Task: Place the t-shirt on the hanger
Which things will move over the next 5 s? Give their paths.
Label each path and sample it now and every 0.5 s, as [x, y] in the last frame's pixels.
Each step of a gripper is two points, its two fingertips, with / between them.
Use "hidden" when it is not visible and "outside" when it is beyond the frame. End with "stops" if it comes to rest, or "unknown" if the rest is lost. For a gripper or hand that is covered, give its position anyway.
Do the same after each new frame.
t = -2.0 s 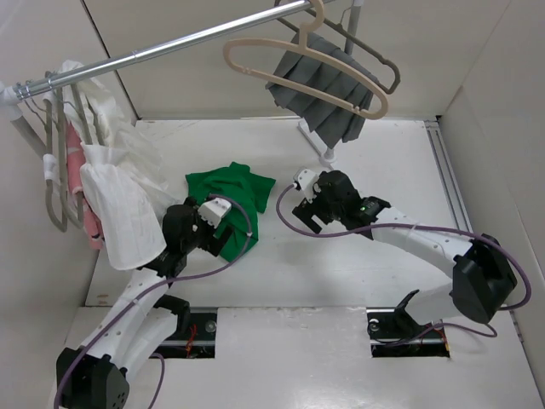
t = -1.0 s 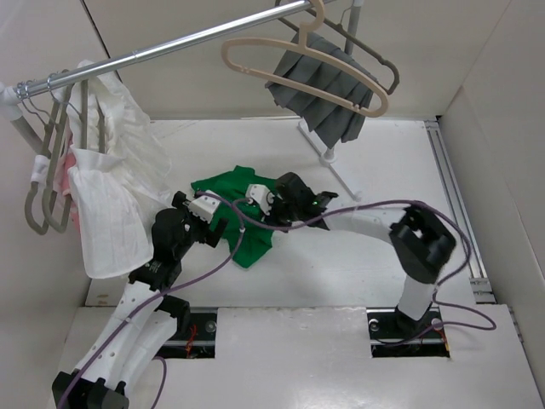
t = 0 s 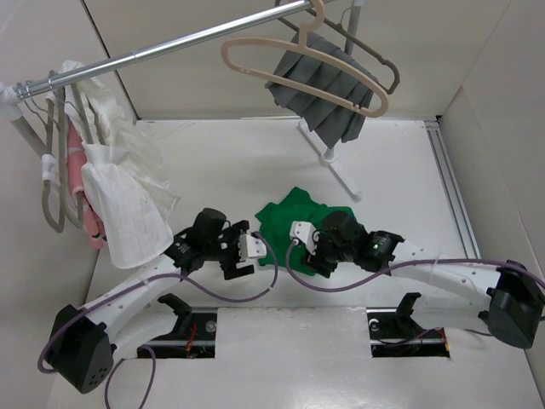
robot's left gripper: [247, 240]/[250, 268] [260, 251]/[263, 269] [263, 246]/[268, 264] [266, 229]/[277, 255] [268, 237]/[269, 238] [271, 222]/[271, 224] [272, 231]/[273, 233] [269, 230]/[270, 232] stops
robot's right gripper: [306, 269]/[310, 253] [304, 262]/[304, 262] [287, 238]/[287, 238] [287, 237]/[287, 237] [291, 229]/[291, 229] [320, 227]/[333, 203] [315, 151]/[333, 108] [319, 80]/[335, 56] [318, 71]/[320, 68] [329, 83]/[336, 66] [334, 80]/[347, 51]

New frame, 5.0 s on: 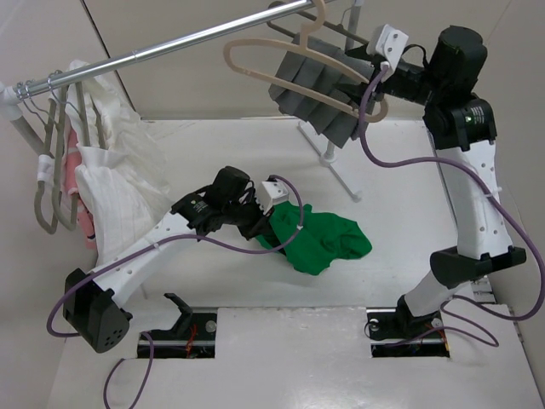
green t-shirt: [316, 237] [316, 237] [316, 237] [316, 237] [310, 234] [307, 232] [307, 232] [305, 229] [293, 220] [273, 213] [273, 214]
beige plastic hanger: [307, 69] [302, 64] [293, 64] [294, 83] [355, 171] [352, 239] [342, 231] [335, 222] [326, 212] [311, 213] [303, 220]
robot's left gripper: [269, 229]/[270, 230] [269, 229]/[270, 230] [268, 228]/[269, 230] [268, 228]/[269, 230] [270, 215]/[271, 217] [264, 207]/[265, 208] [267, 209]/[268, 210] [267, 202]/[268, 203] [280, 196]/[281, 198] [286, 197]/[287, 200] [258, 183]/[266, 205]
robot's right gripper: [333, 82]/[345, 53] [333, 86]/[342, 68] [333, 83]/[334, 81] [342, 102]/[344, 100] [398, 194]/[399, 193] [386, 258]/[387, 257] [375, 245]/[376, 243] [369, 237]/[370, 236] [359, 223]/[360, 222] [337, 230]/[338, 229] [332, 235]/[333, 234]

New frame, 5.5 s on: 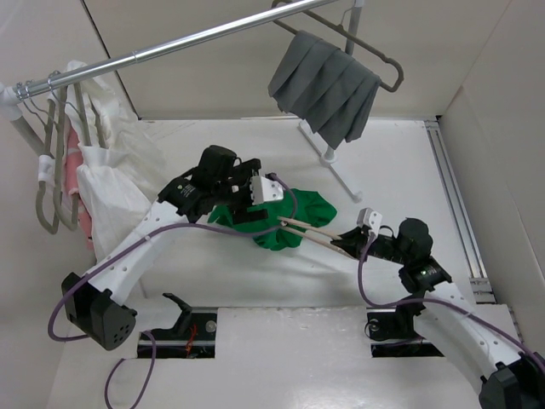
green t-shirt: [272, 216] [274, 218] [272, 218] [268, 217] [264, 218] [268, 218] [275, 220] [283, 218] [293, 213] [291, 214] [287, 215]
beige plastic hanger: [294, 228] [293, 226] [291, 210] [291, 188] [294, 179] [291, 183] [283, 200] [279, 201] stops
robot's left gripper: [255, 180]/[259, 212] [261, 212]/[258, 233] [257, 216]/[257, 219] [256, 205]/[257, 208] [263, 206]/[264, 209] [263, 203]/[264, 205] [244, 207]/[245, 210] [235, 199]/[236, 202] [234, 192]/[235, 196] [236, 194]/[236, 197] [231, 199]/[231, 202]
robot's right gripper: [330, 239]/[330, 238] [329, 240]/[329, 239] [324, 227]/[333, 206] [342, 186]/[367, 160] [290, 237]/[299, 213] [291, 214]/[291, 214] [352, 201]/[352, 201] [356, 199]/[356, 199] [361, 191]/[361, 191] [369, 196]/[369, 196] [340, 199]/[340, 199]

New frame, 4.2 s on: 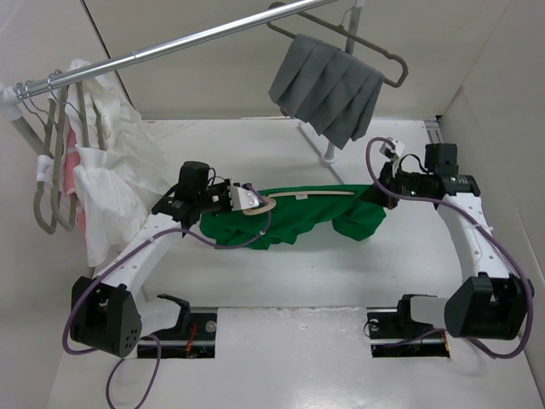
green t-shirt: [293, 214] [289, 214] [286, 213] [284, 210] [284, 211] [283, 213] stops
beige plastic hanger: [278, 201] [277, 199] [275, 194] [275, 186] [275, 186] [271, 191] [267, 190] [268, 191] [271, 196] [272, 198] [276, 199]
robot's left gripper: [234, 193]/[234, 196] [234, 194]/[235, 197] [230, 196]/[231, 199] [229, 189]/[231, 192] [232, 185]/[234, 189] [227, 201]/[229, 204] [228, 186]/[231, 190] [226, 195]/[228, 199] [231, 206]/[232, 209] stops
robot's right gripper: [362, 196]/[362, 196] [364, 195]/[364, 195] [339, 199]/[339, 199] [357, 199]/[357, 199] [363, 203]/[363, 203] [352, 210]/[352, 210] [359, 203]/[359, 203] [341, 199]/[341, 199] [337, 211]/[346, 187] [275, 186]/[276, 157] [266, 186]/[266, 185]

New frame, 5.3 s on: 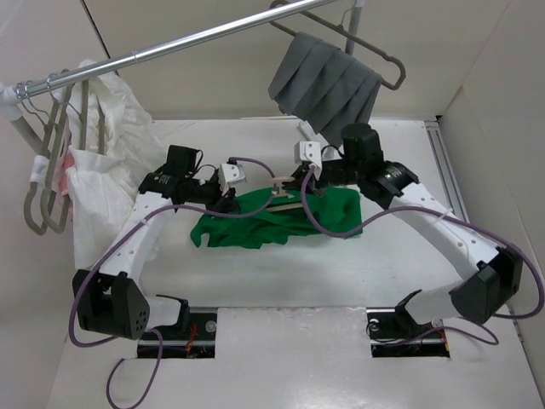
green t-shirt: [279, 216] [292, 222] [285, 226] [278, 227] [278, 226] [275, 225] stops
beige plastic hanger: [283, 200] [302, 210] [286, 217] [272, 219] [271, 218] [266, 215] [266, 212] [266, 213] [268, 219] [268, 224] [269, 217]
robot's left gripper: [239, 204]/[240, 207] [230, 188]/[235, 204] [255, 180]/[257, 206] [262, 188]/[264, 196] [263, 195]/[263, 197] [260, 187]/[261, 190] [260, 186]/[261, 189] [260, 186]/[261, 189] [259, 194]/[259, 197] [260, 207]/[260, 210] [263, 196]/[263, 199]
robot's right gripper: [284, 186]/[284, 185] [307, 193]/[307, 192] [274, 201]/[274, 200] [263, 201]/[263, 200] [273, 214]/[274, 185] [336, 227]/[353, 210] [319, 237]/[333, 223] [327, 212]/[327, 212] [349, 198]/[349, 198] [349, 200]/[364, 183] [314, 229]/[315, 199]

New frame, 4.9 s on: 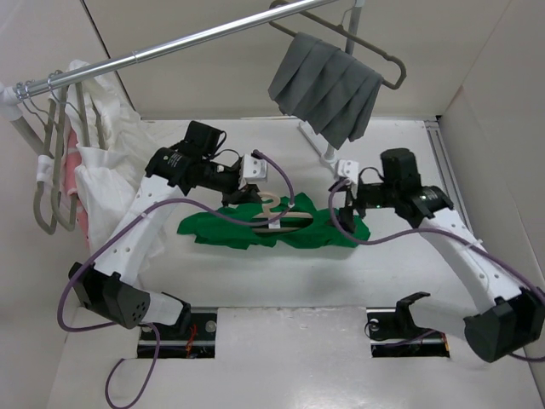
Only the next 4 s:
green t-shirt: [274, 223] [274, 222] [273, 221] [274, 214] [295, 152] [291, 114] [298, 106] [301, 115] [313, 118]
beige plastic hanger: [269, 219] [269, 211] [269, 204] [277, 190] [301, 96] [304, 50] [313, 44] [313, 58] [313, 58]
robot's left gripper: [263, 198]/[263, 201] [263, 192]/[263, 195] [265, 188]/[265, 191] [250, 153]/[265, 185] [226, 165]/[253, 184] [223, 165]/[250, 184] [223, 172]/[250, 191] [218, 206]/[245, 219] [213, 203]/[241, 214]
robot's right gripper: [324, 221]/[328, 191] [307, 215]/[308, 212] [308, 211]/[308, 210] [318, 202]/[319, 200] [339, 128]/[341, 126] [334, 80]/[336, 78] [332, 89]/[349, 79] [357, 155]/[389, 138] [368, 244]/[396, 242]

